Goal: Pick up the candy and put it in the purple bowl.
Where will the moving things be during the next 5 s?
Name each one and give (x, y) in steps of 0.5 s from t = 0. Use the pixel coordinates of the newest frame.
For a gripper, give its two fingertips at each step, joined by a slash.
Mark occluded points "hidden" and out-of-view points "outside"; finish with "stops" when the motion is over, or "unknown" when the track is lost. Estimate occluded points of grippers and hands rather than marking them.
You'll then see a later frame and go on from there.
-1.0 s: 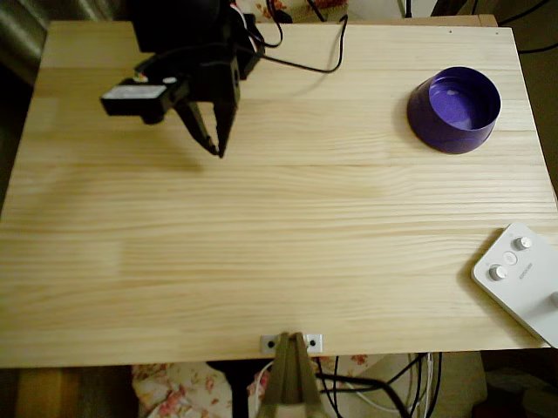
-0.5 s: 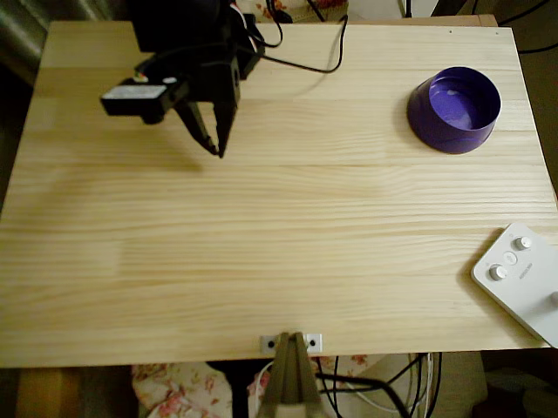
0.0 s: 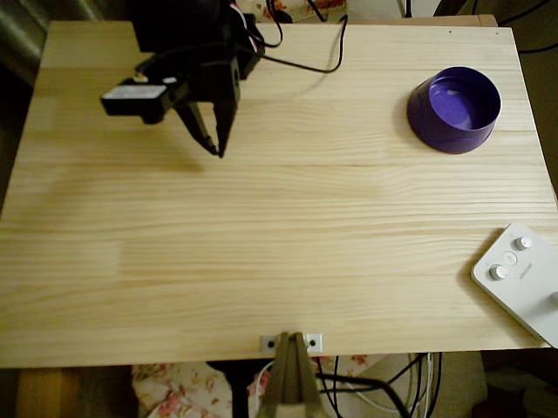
gripper: (220, 157)/(220, 157) (220, 157)/(220, 157) (220, 157)/(220, 157) (220, 157)/(220, 157) (220, 157)/(220, 157) (220, 157)/(220, 157) (231, 146)/(231, 146) (264, 128)/(264, 128) (330, 129)/(330, 129) (319, 151)/(293, 163) (319, 156)/(285, 170)

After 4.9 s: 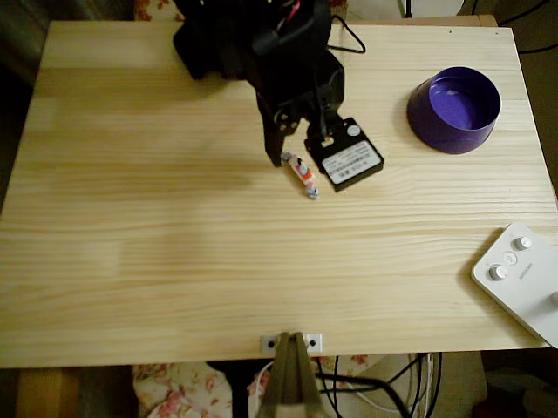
wrapped candy: (302, 173) (305, 172) (307, 170) (310, 169) (368, 109) (468, 52) (469, 77) (469, 98) (463, 107) (458, 113) (458, 113)
gripper: (316, 152)/(282, 166) (320, 163)/(288, 177) (318, 167)/(288, 181) (317, 170)/(309, 173) (373, 117)/(365, 123) (473, 55)/(469, 64) (493, 64)/(489, 73) (483, 71)/(472, 101) (440, 110)/(440, 110) (247, 175)/(247, 175) (195, 163)/(195, 163)

